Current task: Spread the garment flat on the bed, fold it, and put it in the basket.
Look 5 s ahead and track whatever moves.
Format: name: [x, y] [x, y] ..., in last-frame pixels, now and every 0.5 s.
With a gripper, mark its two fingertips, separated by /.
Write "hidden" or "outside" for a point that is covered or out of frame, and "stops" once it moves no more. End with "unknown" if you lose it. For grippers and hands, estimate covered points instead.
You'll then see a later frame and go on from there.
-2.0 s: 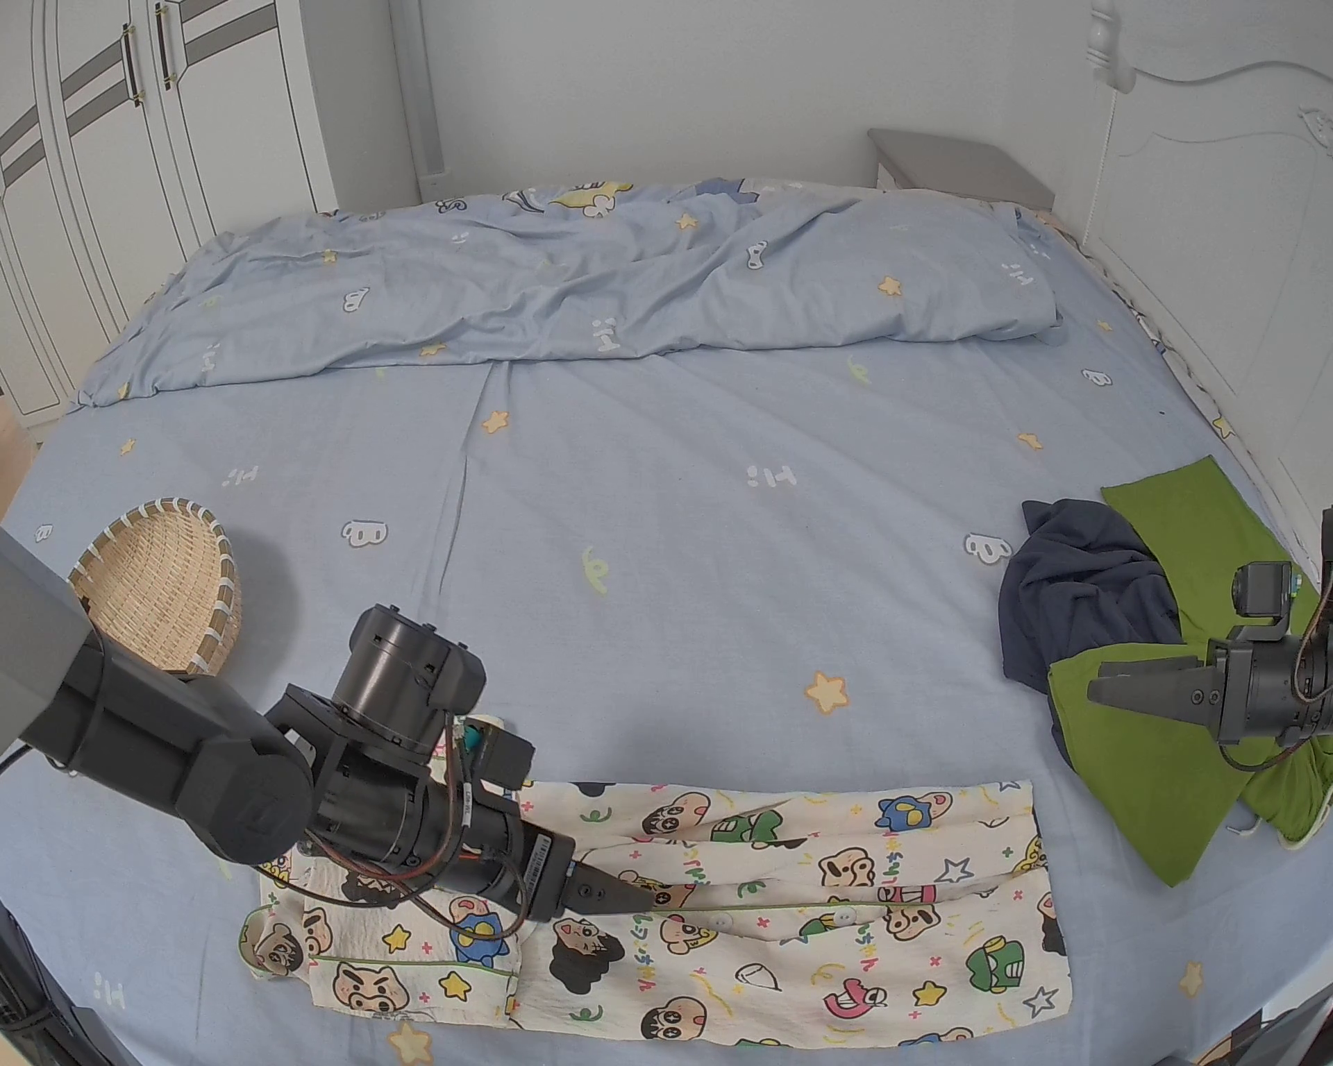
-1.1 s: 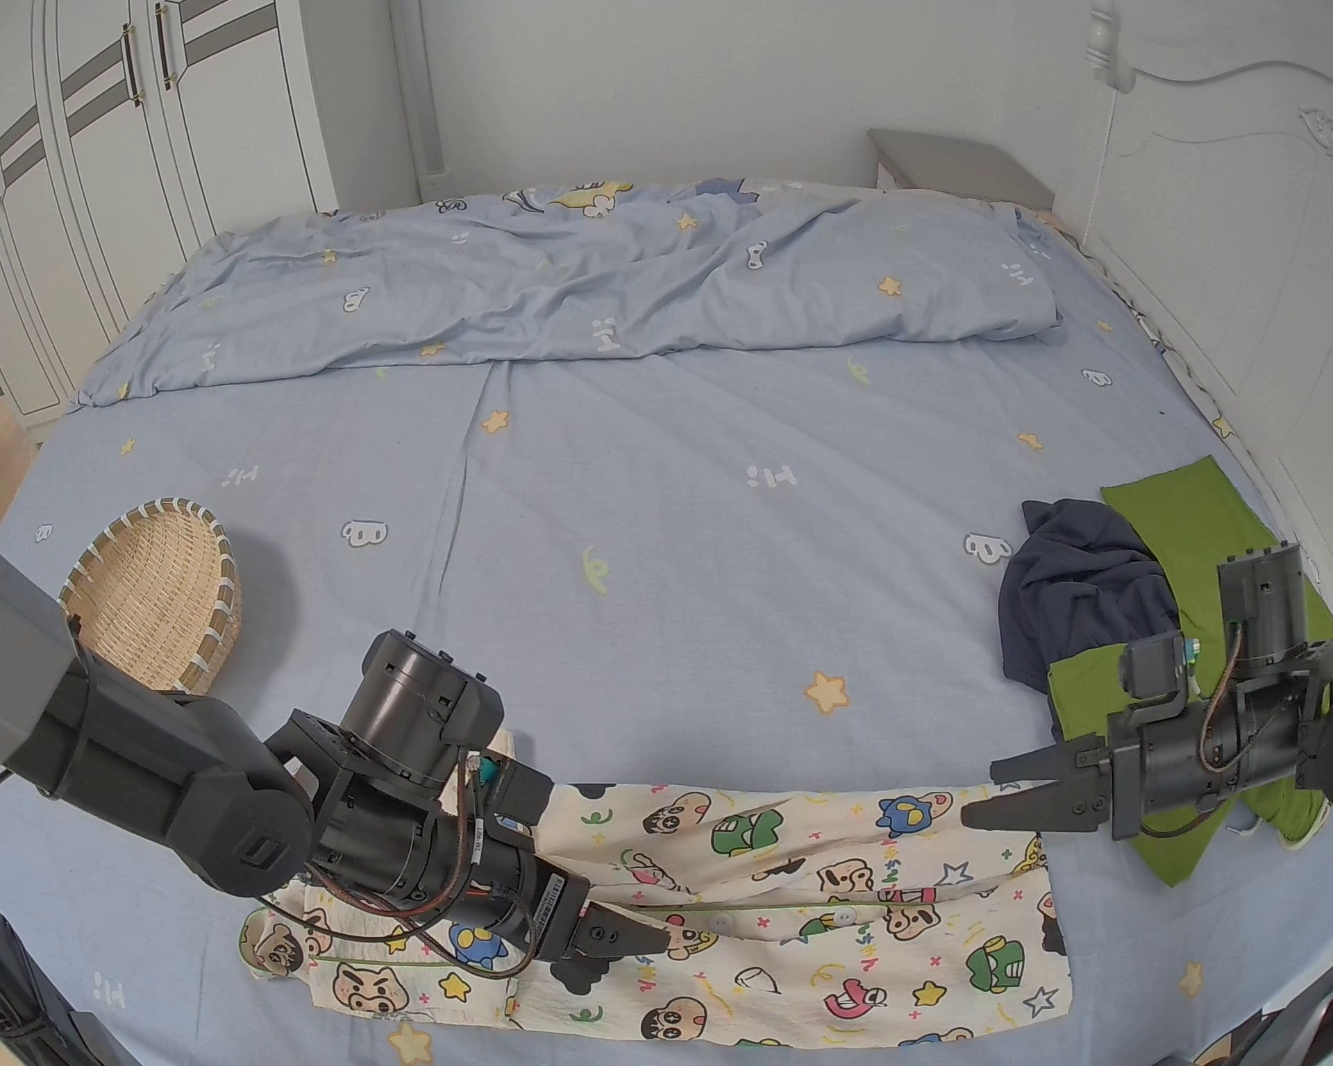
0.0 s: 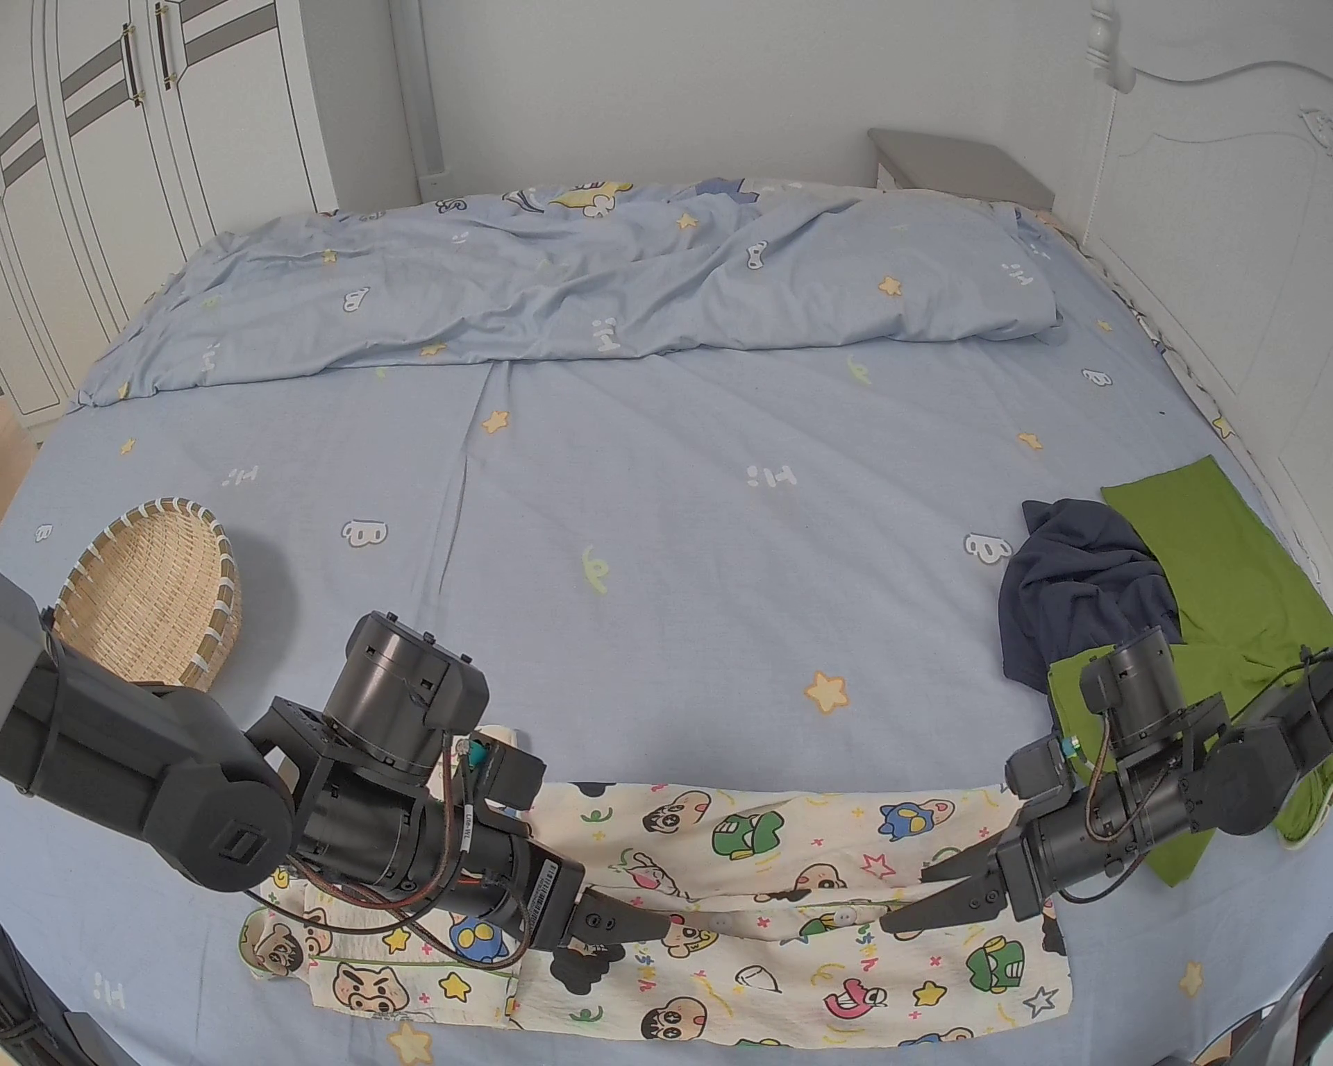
robot's left gripper: [560, 867]/[659, 918] [560, 861]/[660, 911] [506, 742]/[604, 752] [394, 703]/[480, 691] [297, 749]/[376, 733] [276, 764]/[350, 748] [300, 767]/[372, 750] [311, 774]/[379, 758] [342, 797]/[346, 796] [320, 837]/[324, 837] [315, 863]/[319, 863]
robot's right gripper: [879, 922]/[918, 876] [931, 973]/[967, 919] [955, 948]/[988, 892] [965, 932]/[1000, 888] [946, 902]/[978, 851] [957, 915]/[986, 857] stops

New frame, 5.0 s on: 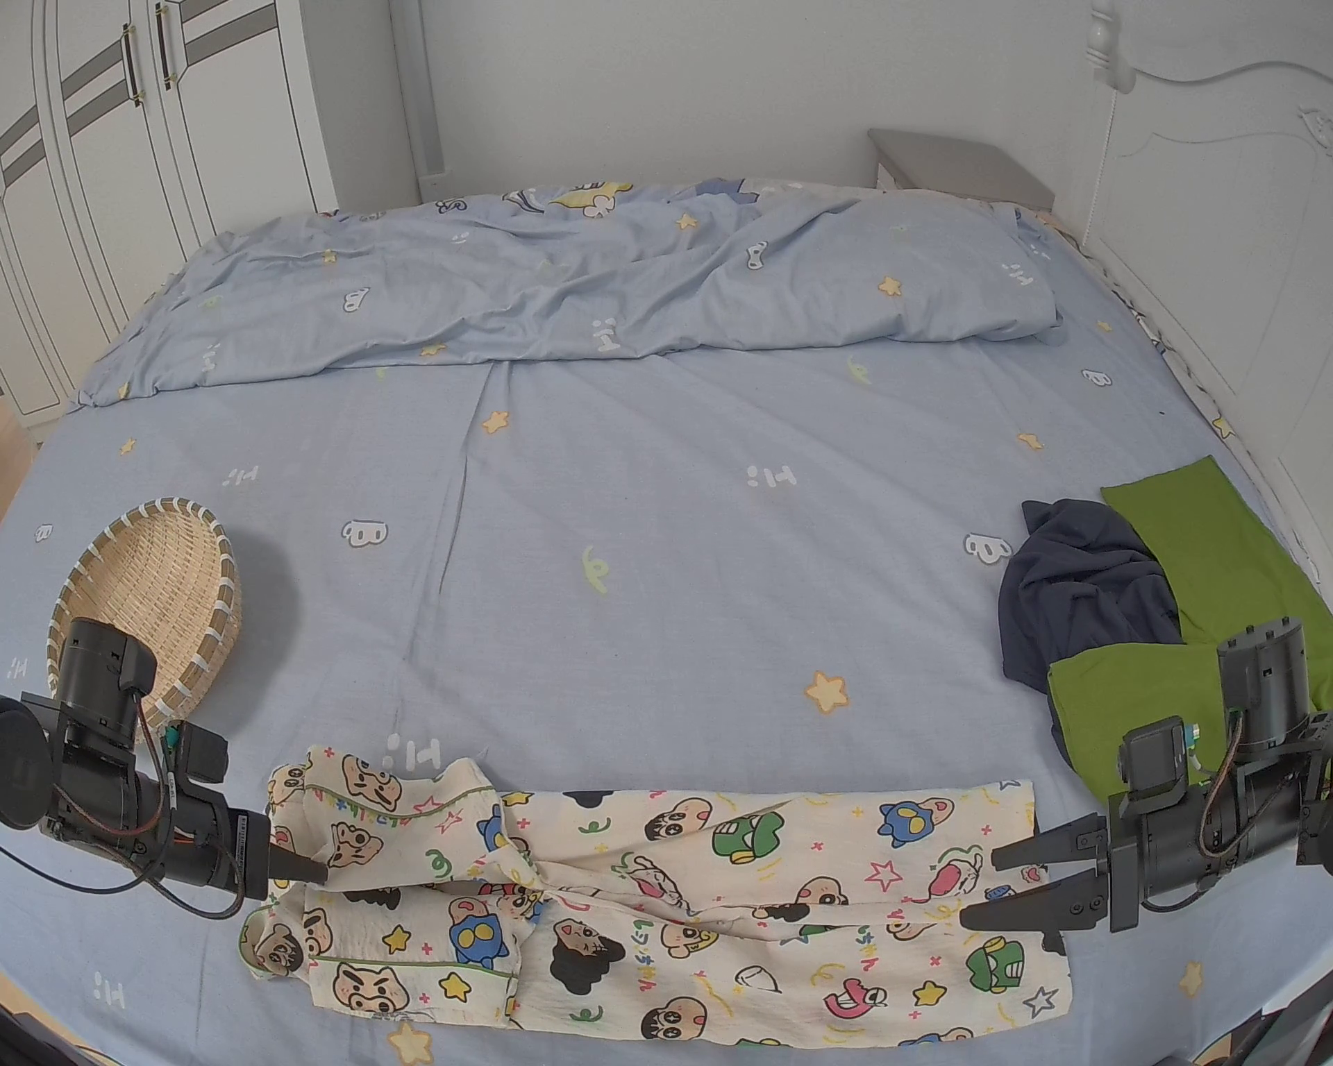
robot's left gripper: [315, 863]/[319, 863] [269, 862]/[349, 881] [237, 754]/[320, 770] [334, 723]/[413, 713] [346, 740]/[426, 729] [330, 695]/[395, 668] [325, 694]/[389, 667] [320, 686]/[382, 660] [314, 680]/[376, 655] [311, 675]/[371, 647] [312, 663]/[371, 632]
robot's right gripper: [958, 917]/[988, 858] [958, 918]/[988, 858] [973, 887]/[1004, 837] [992, 881]/[1030, 852] [1005, 876]/[1044, 855] [1015, 882]/[1054, 871] [989, 900]/[1014, 893] [978, 898]/[1002, 894] [963, 910]/[988, 902] [974, 908]/[980, 907] [977, 908]/[980, 907]

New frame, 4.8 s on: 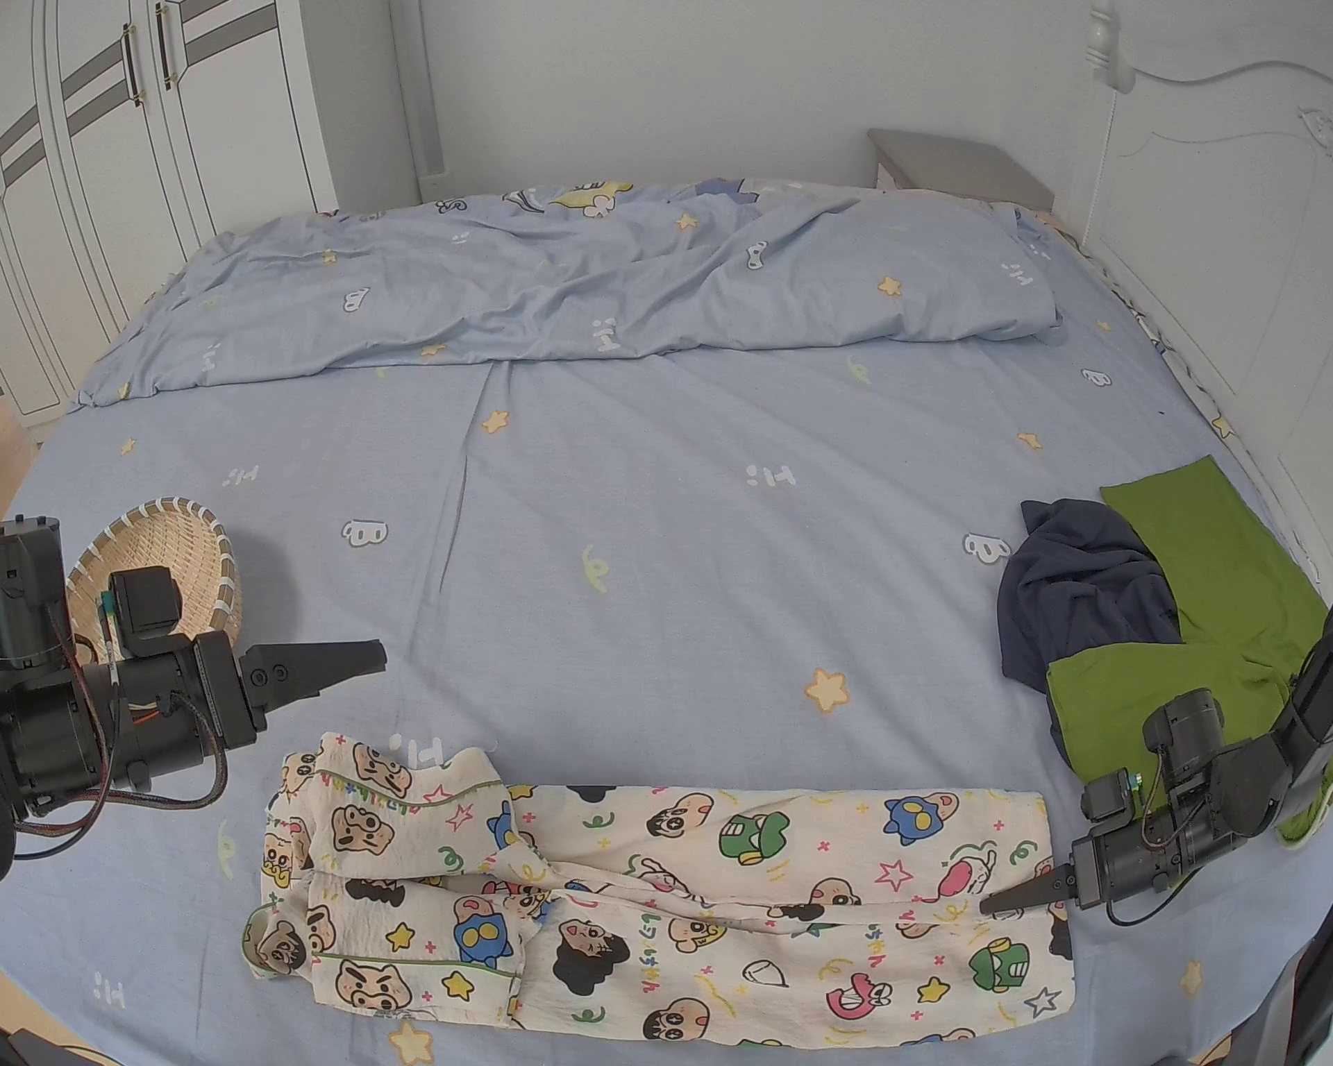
cream cartoon-print garment: [660, 904] [660, 904] [660, 904] [657, 904] [654, 889] [648, 864] [657, 861] [692, 858] [745, 856] [750, 849] [712, 848]
round wicker basket: [146, 616] [146, 616] [146, 616] [146, 616] [148, 605] [151, 588] [162, 588] [201, 591] [255, 599] stops
robot's left gripper: [311, 671]/[371, 643] [315, 661]/[374, 628] [321, 661]/[377, 619] [322, 660]/[378, 617] [321, 657]/[377, 614] [319, 650]/[375, 606] [319, 651]/[376, 606] [331, 661]/[389, 620] [329, 659]/[385, 622] [320, 652]/[373, 614] [311, 660]/[364, 619]
robot's right gripper: [978, 906]/[981, 906] [979, 910]/[982, 910] [974, 915]/[978, 914] [947, 907]/[953, 907] [945, 905]/[952, 905] [945, 906]/[952, 906] [946, 908]/[952, 908] [947, 907]/[953, 907] [982, 856]/[989, 856] [975, 748]/[986, 747] [847, 735]/[863, 731]

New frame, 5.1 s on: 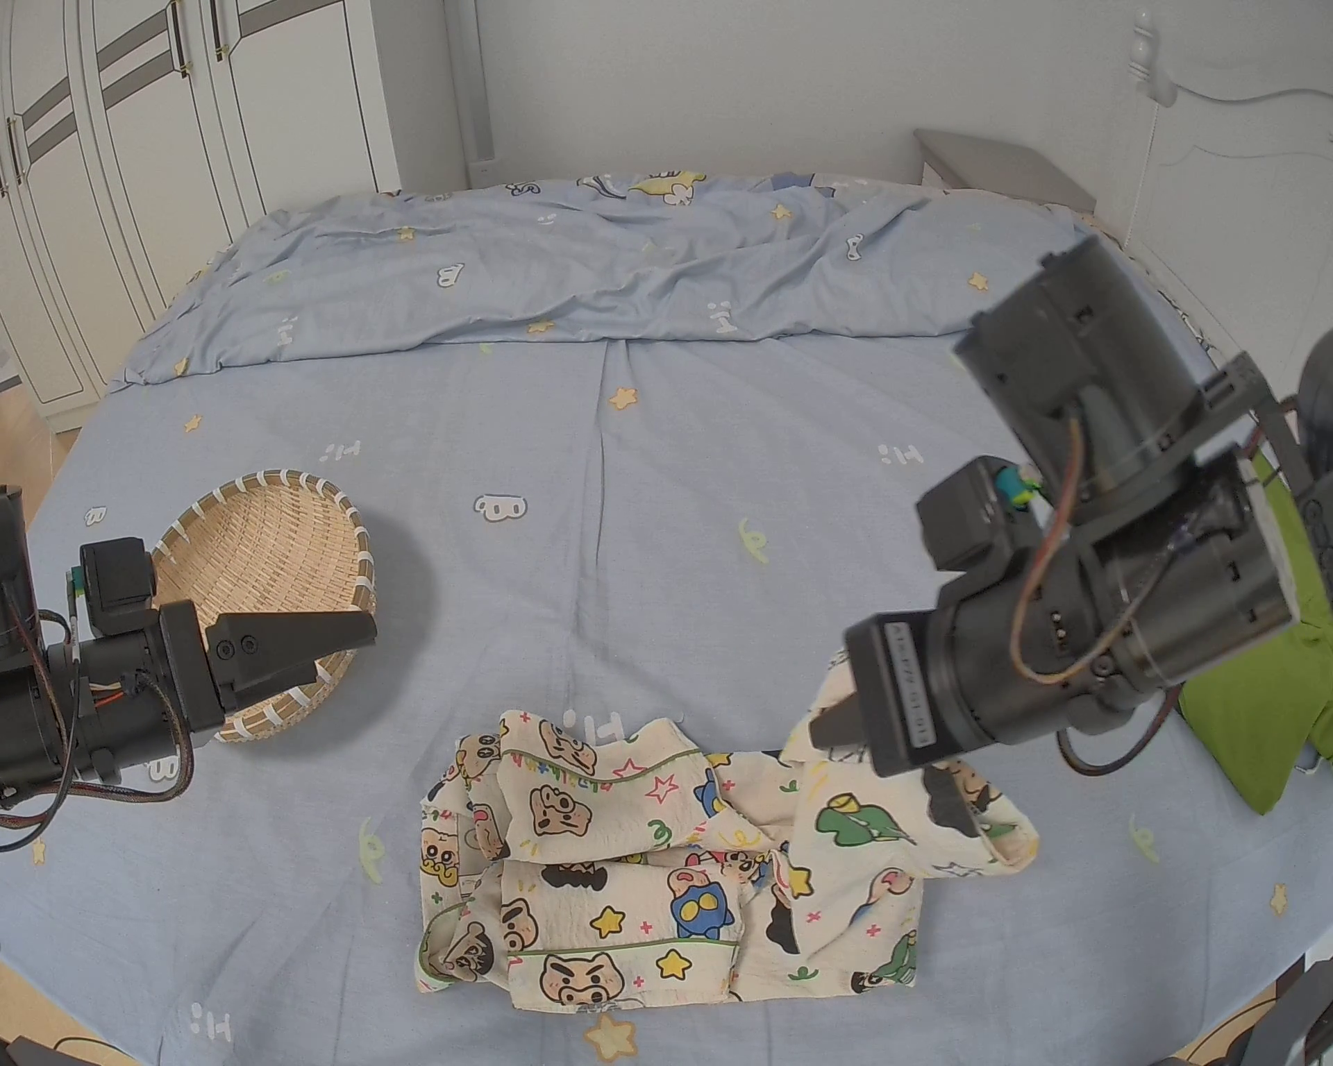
cream cartoon-print garment: [704, 847] [656, 852] [640, 857] [632, 860] [627, 859] [619, 856] [619, 856] [618, 851] [617, 829] [617, 812] [617, 812]
round wicker basket: [258, 604] [258, 604] [258, 604] [258, 604] [258, 604] [258, 604] [258, 604] [258, 601] [258, 585] [258, 573] [258, 573]
robot's left gripper: [306, 655]/[359, 613] [285, 634]/[332, 588] [277, 625]/[323, 572] [278, 626]/[323, 573] [278, 626]/[324, 573] [276, 625]/[321, 572] [326, 699]/[343, 653] [338, 765]/[339, 729] [344, 778]/[345, 740] [357, 774]/[363, 730] [373, 804]/[389, 773]
robot's right gripper: [808, 729]/[826, 725] [637, 754]/[658, 749] [563, 792]/[585, 786] [517, 805]/[539, 799] [451, 817]/[538, 792] [377, 834]/[558, 789] [553, 732]/[733, 728] [994, 657]/[1038, 722] [1055, 651]/[1081, 719] stops

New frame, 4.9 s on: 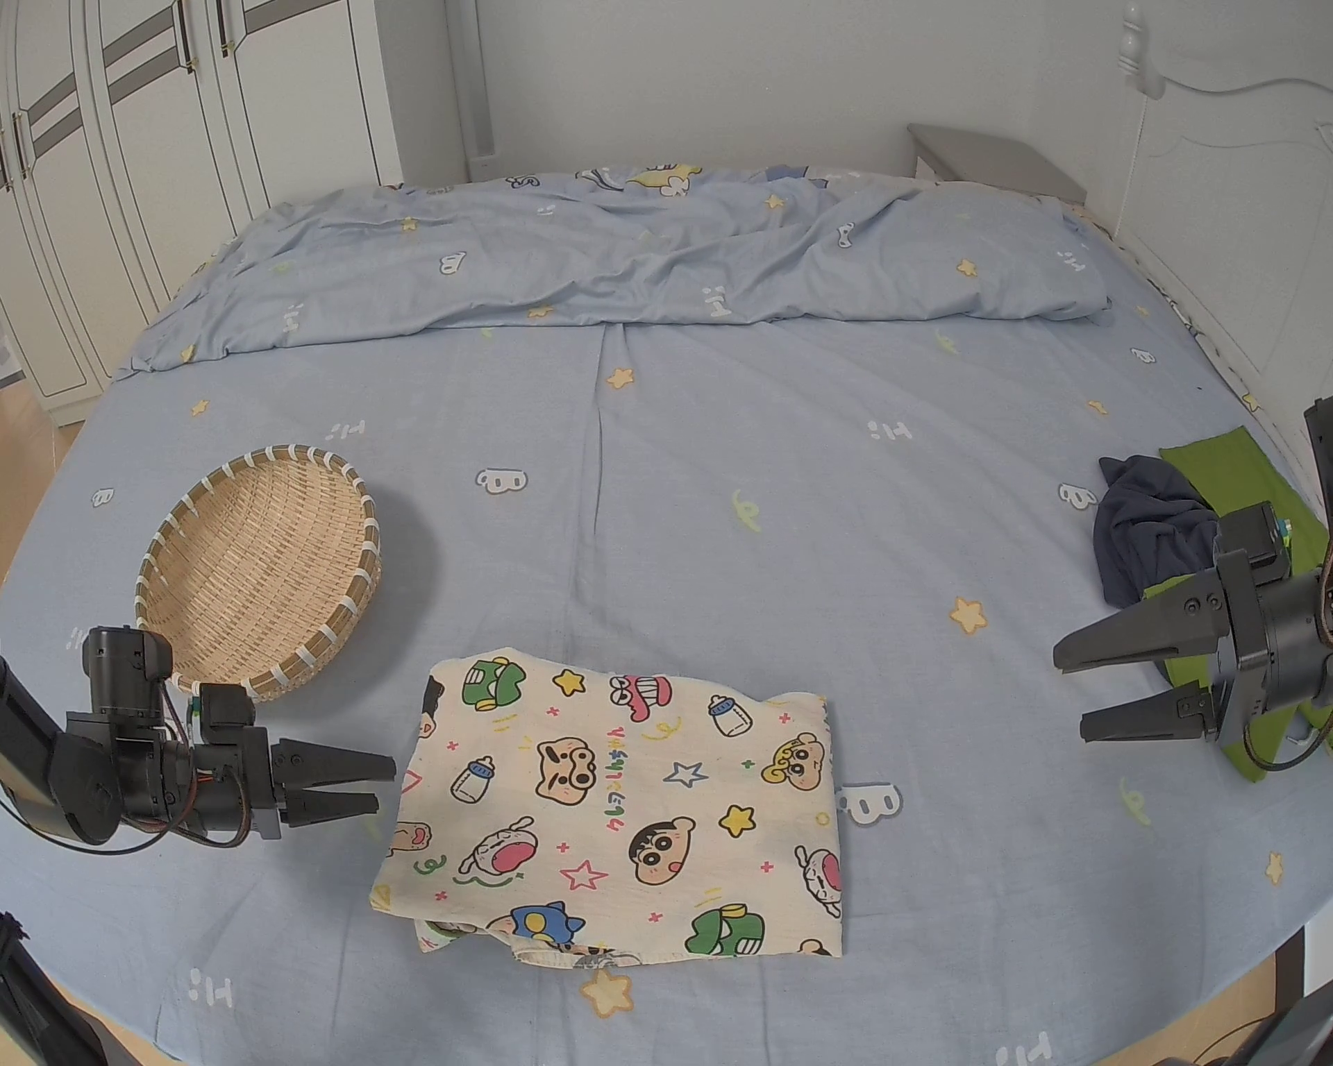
round wicker basket: [258, 573] [258, 573] [258, 573] [258, 573] [258, 573] [258, 573] [258, 573] [258, 573] [261, 573] [273, 573] [349, 577]
robot's left gripper: [369, 795]/[384, 762] [397, 819]/[415, 792] [424, 838]/[454, 820] [480, 841]/[514, 819] [504, 828]/[537, 807] [494, 795]/[524, 768] [509, 788]/[512, 786] [508, 764]/[510, 762] [508, 750]/[510, 748] [502, 744]/[504, 742] [537, 773]/[540, 771]
robot's right gripper: [1056, 660]/[1080, 726] [1051, 673]/[1076, 736] stops

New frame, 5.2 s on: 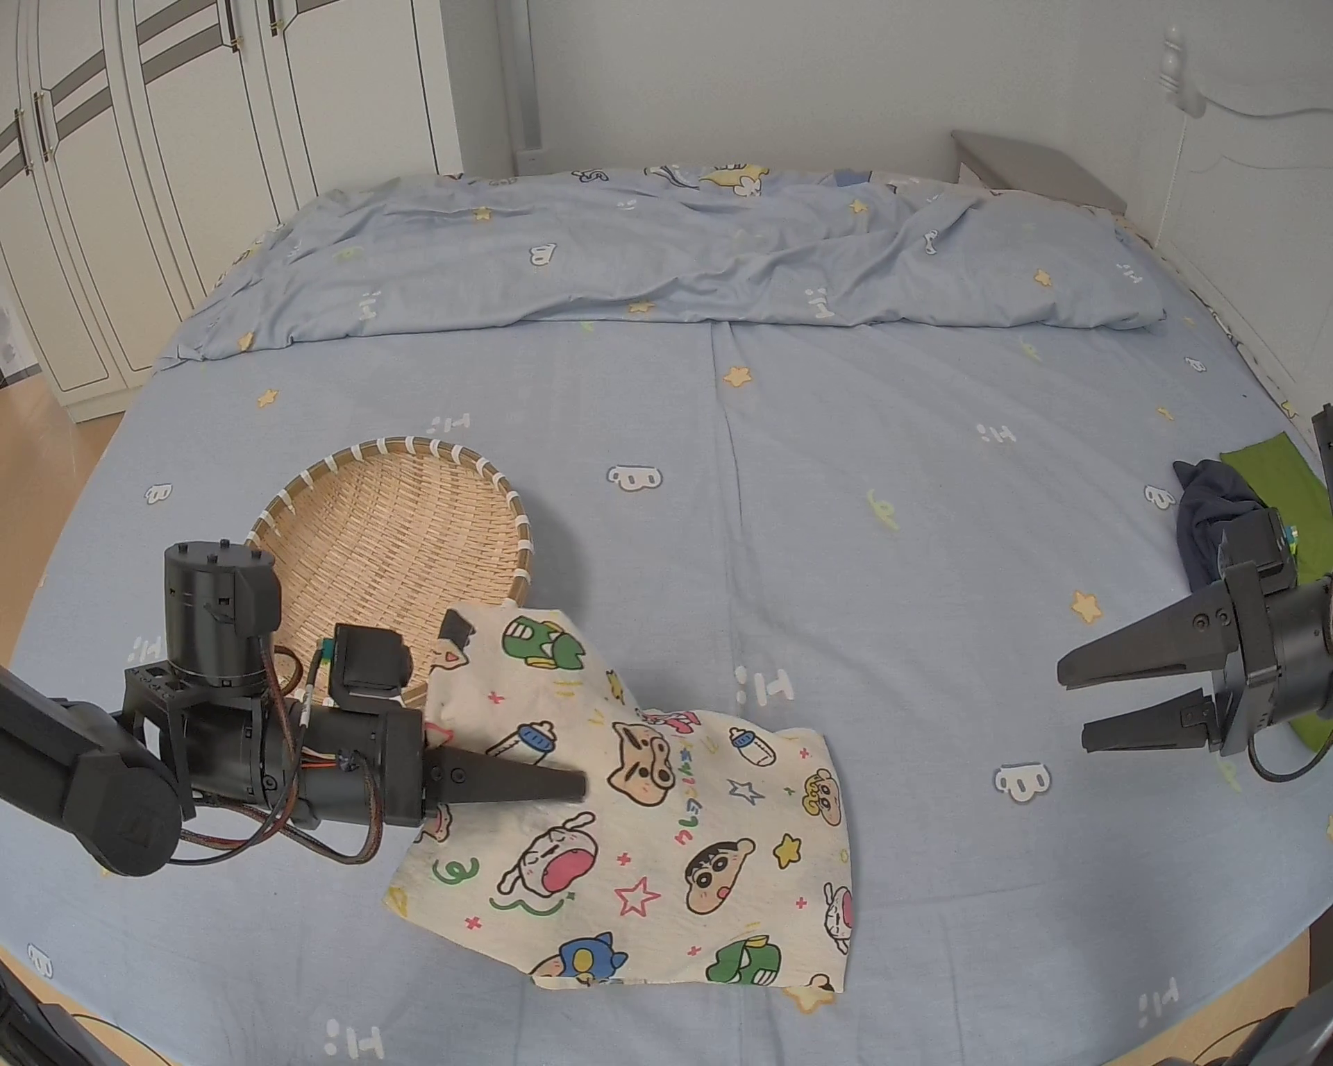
cream cartoon-print garment: [625, 814] [598, 708] [550, 506] [478, 477] [421, 462] [422, 501] [423, 540] [418, 554] [404, 558] [396, 558] [391, 558]
robot's left gripper: [573, 774]/[575, 774] [623, 654]/[627, 653] [530, 394]/[533, 391] [414, 319]/[415, 316] [359, 370]/[360, 367] [313, 454]/[314, 450] [316, 505]/[319, 501] [335, 538]/[340, 535] [305, 547]/[364, 522] [216, 515]/[299, 511] [181, 455]/[270, 430]
robot's right gripper: [1062, 675]/[1083, 736] [1106, 661]/[1112, 721] [1114, 678]/[1117, 727] [1117, 680]/[1118, 727] [1113, 685]/[1116, 730] [1110, 686]/[1114, 731] [1093, 715]/[1103, 748] [1087, 729]/[1097, 758] [1086, 731]/[1097, 759] [1086, 730]/[1097, 759] [1087, 861]/[1103, 806]

